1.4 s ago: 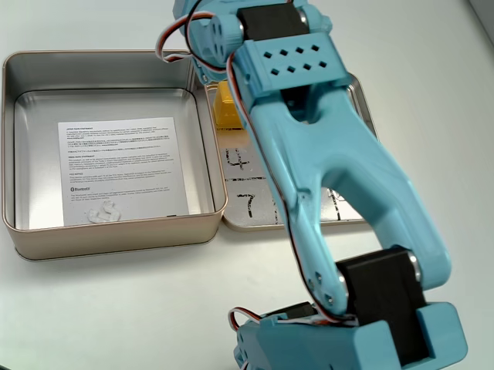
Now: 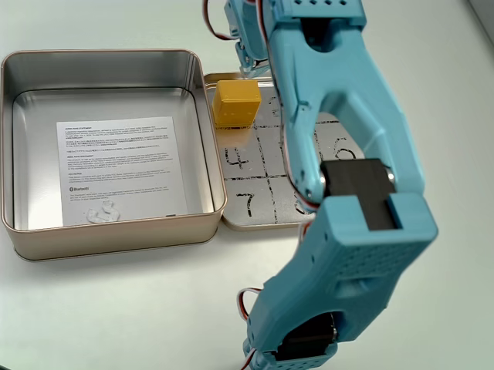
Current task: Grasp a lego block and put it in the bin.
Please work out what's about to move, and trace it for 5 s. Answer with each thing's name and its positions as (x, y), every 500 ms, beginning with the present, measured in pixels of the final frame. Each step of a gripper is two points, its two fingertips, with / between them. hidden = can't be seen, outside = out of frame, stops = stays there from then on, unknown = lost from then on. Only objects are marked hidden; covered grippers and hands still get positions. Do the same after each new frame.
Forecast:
yellow lego block: (236, 103) (236, 103) (236, 103) (235, 104) (236, 79) (239, 47) (241, 15) (100, 51) (128, 130) (138, 151) (142, 157)
blue robot gripper: (278, 122)/(258, 76) (265, 123)/(254, 79) (248, 128)/(241, 89) (240, 139)/(235, 97) (243, 114)/(237, 74) (248, 78)/(240, 42) (253, 43)/(244, 11) (123, 79)/(103, 45) (144, 155)/(127, 123) (152, 178)/(136, 145) (168, 177)/(152, 143)

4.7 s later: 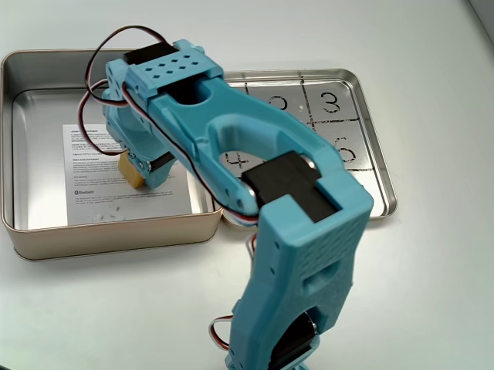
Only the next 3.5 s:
blue robot gripper: (155, 187)/(140, 154) (177, 170)/(160, 136) (199, 153)/(181, 118) (266, 96)/(261, 77) (260, 97)/(257, 89) (260, 96)/(257, 88) (268, 104)/(252, 72) (276, 113)/(247, 55)

